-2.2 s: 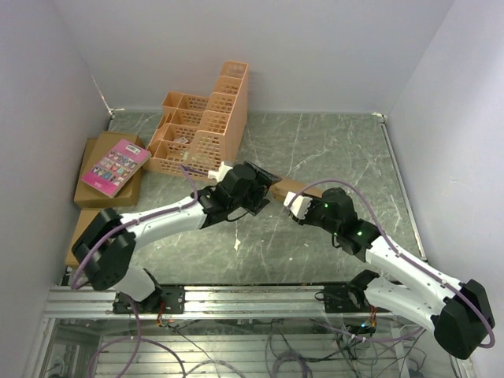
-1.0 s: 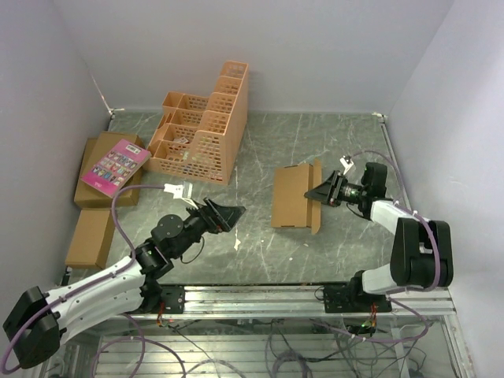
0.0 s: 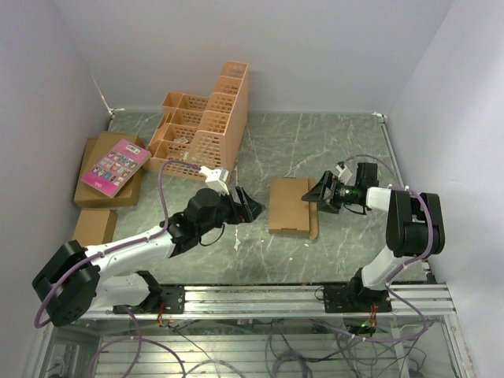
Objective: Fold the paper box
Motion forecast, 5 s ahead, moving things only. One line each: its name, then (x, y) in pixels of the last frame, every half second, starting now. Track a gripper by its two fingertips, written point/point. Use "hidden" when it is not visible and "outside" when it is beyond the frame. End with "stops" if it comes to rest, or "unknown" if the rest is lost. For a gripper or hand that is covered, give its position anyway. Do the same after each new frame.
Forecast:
brown cardboard box with flap: (292, 207) (292, 207) (292, 207) (287, 206) (279, 209) stops
robot's left gripper: (246, 206)/(263, 206) (244, 208)/(262, 209) (246, 215)/(261, 215) (246, 213)/(254, 214) (235, 214)/(249, 216) (238, 218)/(248, 220) (240, 227)/(249, 228) (257, 200)/(270, 207) (263, 182)/(276, 190) (255, 186)/(268, 194) (255, 187)/(268, 194)
robot's right gripper: (303, 198)/(314, 207) (320, 195)/(335, 188) (315, 218)/(315, 216) (302, 221)/(302, 220) (280, 230)/(279, 228) (298, 229)/(297, 220) (302, 216)/(304, 204) (321, 204)/(328, 198) (319, 209)/(323, 208) (318, 207)/(321, 207) (319, 206)/(320, 206)

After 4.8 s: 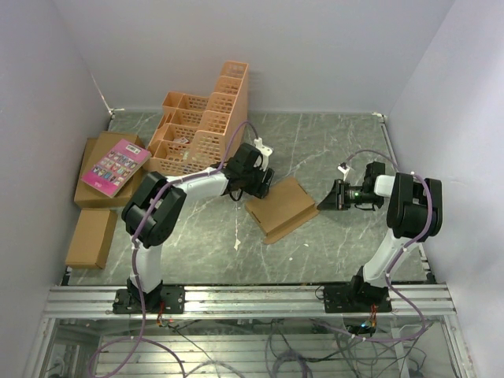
robot's left gripper: (255, 187)/(268, 194) (256, 187)/(269, 194) (255, 188)/(269, 195) (257, 187)/(270, 194) (257, 189)/(270, 196) (258, 191)/(271, 198) (259, 194)/(272, 200) (261, 195)/(273, 200) (262, 197)/(274, 203) stops

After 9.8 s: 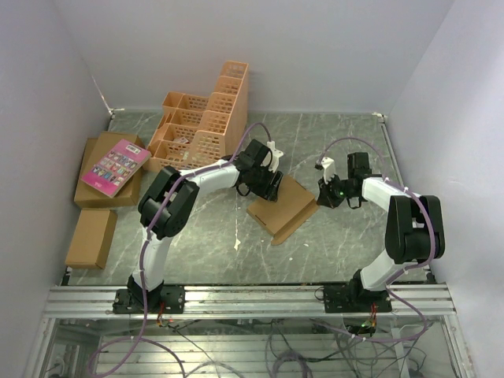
robot's left gripper: (267, 196)/(277, 202) (267, 196)/(277, 202) (267, 196)/(277, 202) (267, 196)/(277, 202) (267, 195)/(277, 202) (263, 182)/(276, 188) (237, 218)/(248, 221) (243, 222)/(247, 221) (235, 215)/(248, 215) (237, 193)/(252, 199) (237, 191)/(251, 198)
robot's right gripper: (317, 203)/(318, 202) (318, 201)/(319, 201) (317, 201)/(317, 201) (316, 201)/(316, 200) (315, 199)/(316, 199) (315, 198)/(320, 191) (304, 183)/(312, 178) (302, 196)/(307, 195) (305, 204)/(309, 202) (292, 187)/(295, 185) (281, 186)/(285, 183)

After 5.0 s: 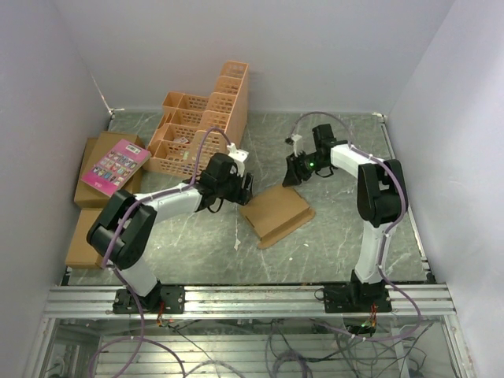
brown cardboard box with flap: (276, 215) (269, 223) (264, 228) (264, 228) (264, 228) (264, 228) (264, 228) (264, 227) stops
robot's left gripper: (237, 191)/(252, 197) (224, 207)/(239, 211) (219, 212)/(237, 213) (221, 211)/(238, 213) (218, 217)/(234, 219) (218, 218)/(234, 220) (218, 221)/(234, 223) (219, 220)/(235, 222) (220, 222)/(236, 224) stops
robot's right gripper: (283, 185)/(286, 182) (255, 198)/(257, 192) (277, 217)/(278, 188) (286, 226)/(286, 197) (281, 265)/(277, 234) (279, 272)/(275, 262) (275, 270)/(272, 263) (273, 266)/(271, 261) (274, 262)/(273, 258) (274, 257)/(274, 255) (275, 262)/(273, 257)

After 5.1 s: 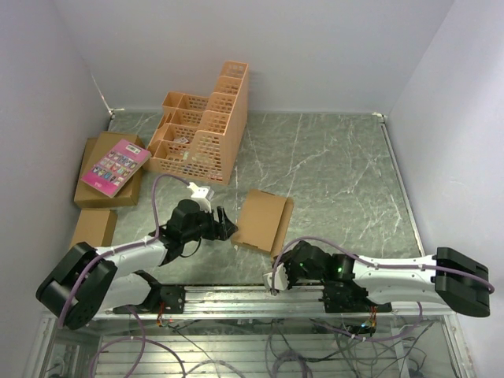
brown cardboard box with flap: (263, 224) (262, 223) (261, 220) (258, 216) (255, 212) (254, 211) stops
robot's left gripper: (221, 225)/(236, 227) (221, 224)/(236, 227) (221, 224)/(236, 227) (221, 226)/(236, 228) (221, 224)/(237, 227) (221, 220)/(238, 223) (219, 219)/(236, 222) (221, 217)/(235, 220) (225, 217)/(236, 219) stops
robot's right gripper: (275, 263)/(273, 258) (273, 260)/(272, 256) (274, 254)/(273, 251) (276, 251)/(275, 248) (275, 244)/(275, 242) (272, 238)/(271, 237) (269, 245)/(269, 244) (269, 238)/(269, 237) stops

